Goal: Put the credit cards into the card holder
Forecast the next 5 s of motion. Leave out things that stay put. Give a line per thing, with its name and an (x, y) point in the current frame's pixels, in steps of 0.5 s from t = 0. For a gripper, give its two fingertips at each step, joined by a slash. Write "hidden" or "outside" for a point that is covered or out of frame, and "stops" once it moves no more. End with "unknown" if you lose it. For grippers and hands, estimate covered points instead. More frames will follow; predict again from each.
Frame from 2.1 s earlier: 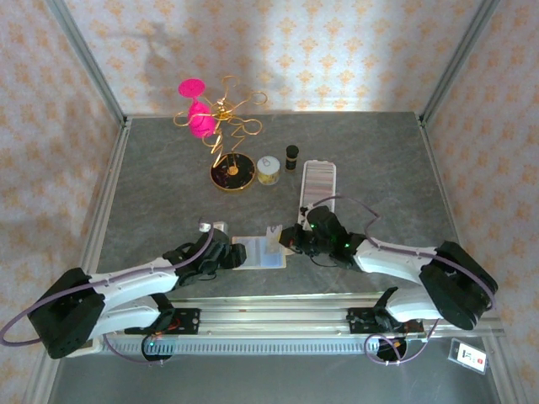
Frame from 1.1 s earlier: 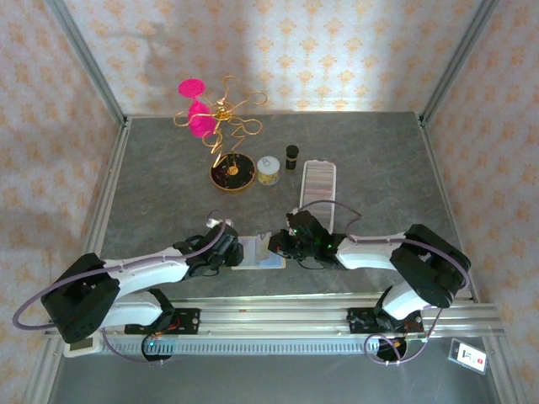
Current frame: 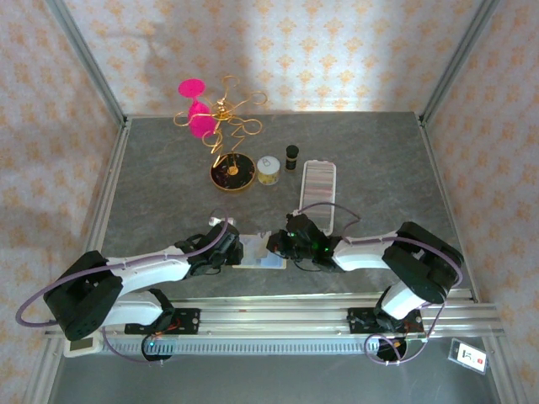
pale printed credit card: (262, 246) (262, 248) (261, 249) (259, 250) (257, 250) (255, 249) (256, 249) (257, 250) (256, 251) stops

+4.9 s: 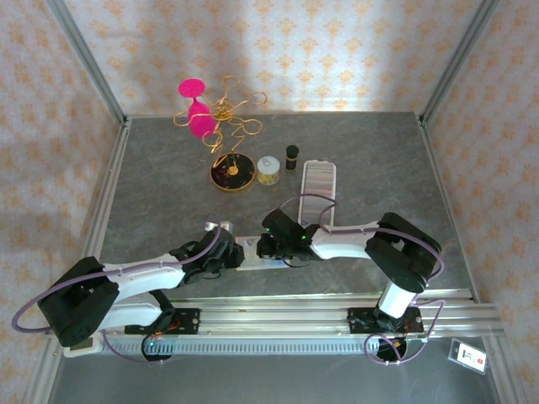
robot's right gripper: (260, 250)/(261, 251) (259, 251)/(260, 251) (264, 249)/(264, 249) (263, 251)/(263, 251) (258, 252)/(258, 252) (258, 250)/(260, 251) (261, 250)/(263, 250) (259, 252)/(260, 252) (256, 250)/(264, 250) (270, 252)/(280, 253) (269, 254)/(280, 255)

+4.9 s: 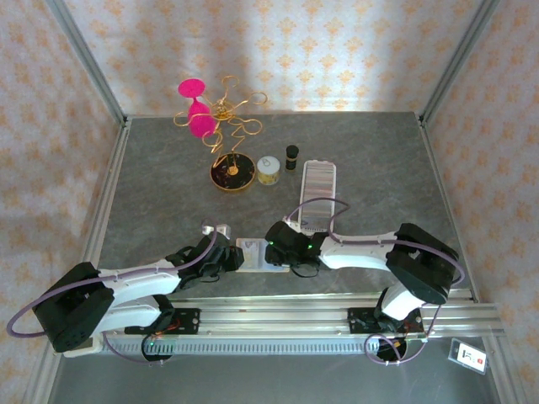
robot's right gripper: (271, 254)/(281, 255) (263, 253)/(276, 255) (258, 253)/(270, 255) (255, 252)/(267, 254) (253, 250)/(264, 253) (246, 248)/(257, 251) (260, 244)/(272, 246) (267, 251)/(280, 253) (256, 252)/(269, 254) (249, 251)/(261, 254) (244, 248)/(256, 251)

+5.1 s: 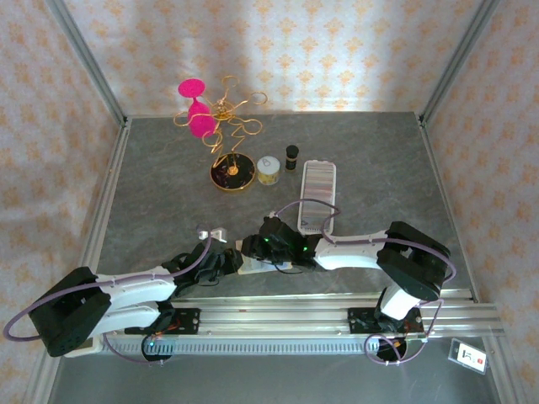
robot's left gripper: (239, 257)/(242, 256) (233, 259)/(238, 258) (226, 253)/(232, 252) (242, 257)/(246, 256) (242, 260)/(245, 259) (240, 257)/(244, 257) stops
robot's right gripper: (244, 248)/(255, 251) (237, 245)/(248, 249) (256, 216)/(268, 216) (301, 213)/(310, 198) (324, 220)/(328, 201) (319, 219)/(321, 201) (313, 221)/(314, 204) (313, 216)/(313, 209) (314, 214)/(314, 211) stops

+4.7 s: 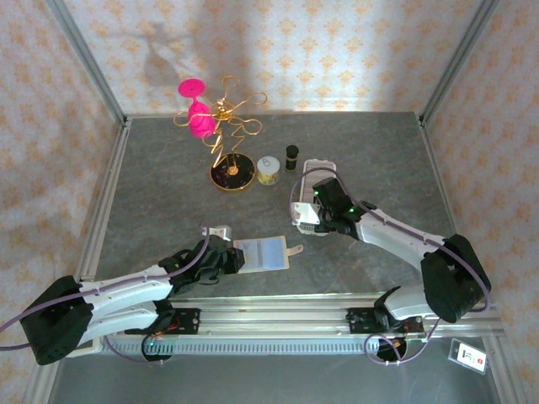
pale printed credit card: hidden hidden hidden (294, 215) (277, 245) (267, 249) (264, 249) (262, 249) stops
robot's left gripper: (240, 255)/(243, 255) (240, 255)/(243, 255) (233, 254)/(245, 253) (226, 254)/(244, 252) (230, 256)/(247, 255) (230, 257)/(244, 257) stops
robot's right gripper: (316, 212)/(316, 211) (316, 213)/(316, 213) (308, 211)/(308, 211) (298, 207)/(298, 207) (279, 242)/(279, 242) (272, 246)/(272, 246) (269, 247)/(269, 247) stops

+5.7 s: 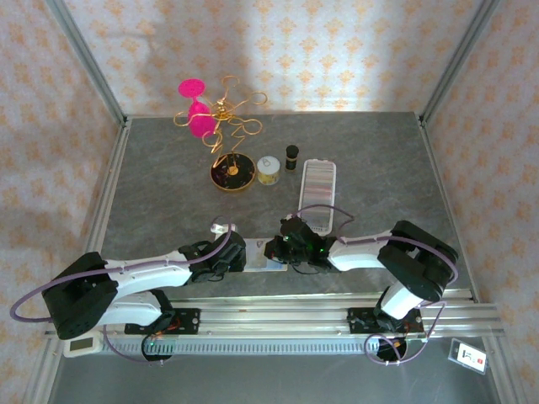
pale printed credit card: (259, 253) (257, 253) (254, 254) (259, 253) (260, 253) (255, 254) (250, 255) stops

